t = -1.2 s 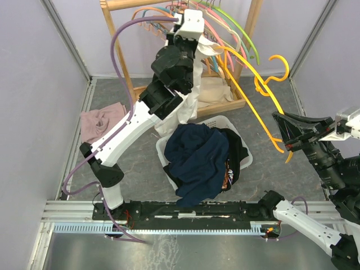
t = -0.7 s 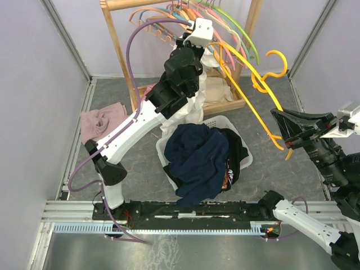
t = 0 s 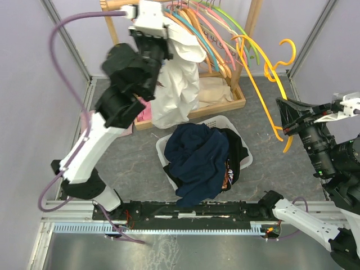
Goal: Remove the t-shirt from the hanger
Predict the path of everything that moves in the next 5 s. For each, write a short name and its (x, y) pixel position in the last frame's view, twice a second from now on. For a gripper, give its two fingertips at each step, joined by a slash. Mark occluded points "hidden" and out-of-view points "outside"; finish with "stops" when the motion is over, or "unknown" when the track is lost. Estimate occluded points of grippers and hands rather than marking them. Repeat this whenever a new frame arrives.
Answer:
white t-shirt: (177, 74) (164, 90) (206, 114) (206, 130) (206, 146) (208, 150) (207, 150) (204, 149) (202, 149) stops
yellow plastic hanger: (266, 88) (263, 87) (264, 87) (261, 86) (257, 85) (251, 80) (246, 73) (244, 67) (243, 65) (227, 63) (197, 54)
robot's left gripper: (166, 23)/(166, 23) (176, 24)/(176, 24) (218, 57)/(218, 57) (211, 104)/(211, 104) (199, 140)/(199, 140) (204, 151)/(204, 151) (189, 145)/(202, 151) (165, 133)/(184, 138) (167, 132)/(186, 139) (155, 127)/(174, 132) (145, 125)/(169, 126)
robot's right gripper: (278, 96)/(279, 96) (275, 95)/(276, 95) (277, 95)/(278, 95) (278, 94)/(280, 94) (269, 93)/(270, 92) (260, 89)/(262, 89) (253, 83)/(255, 83) (259, 78)/(260, 78) (258, 77)/(260, 76) (251, 75)/(252, 75) (213, 70)/(214, 70)

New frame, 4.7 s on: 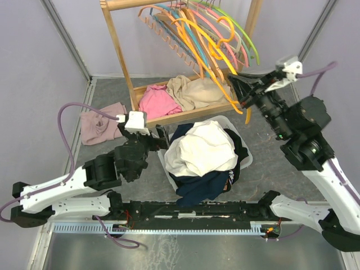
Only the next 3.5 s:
yellow plastic hanger: (213, 61) (181, 49) (159, 38) (155, 35) stops
robot's left gripper: (144, 125)/(167, 126) (137, 118)/(159, 116) (143, 121)/(164, 121) (142, 122)/(163, 122) (143, 122)/(165, 122) (145, 119)/(167, 120) stops
robot's right gripper: (230, 73)/(231, 72) (191, 58)/(192, 58) (169, 40)/(170, 40) (160, 38)/(161, 38) (158, 34)/(159, 34) (161, 37)/(162, 37) (160, 38)/(160, 37) (161, 54)/(174, 48)

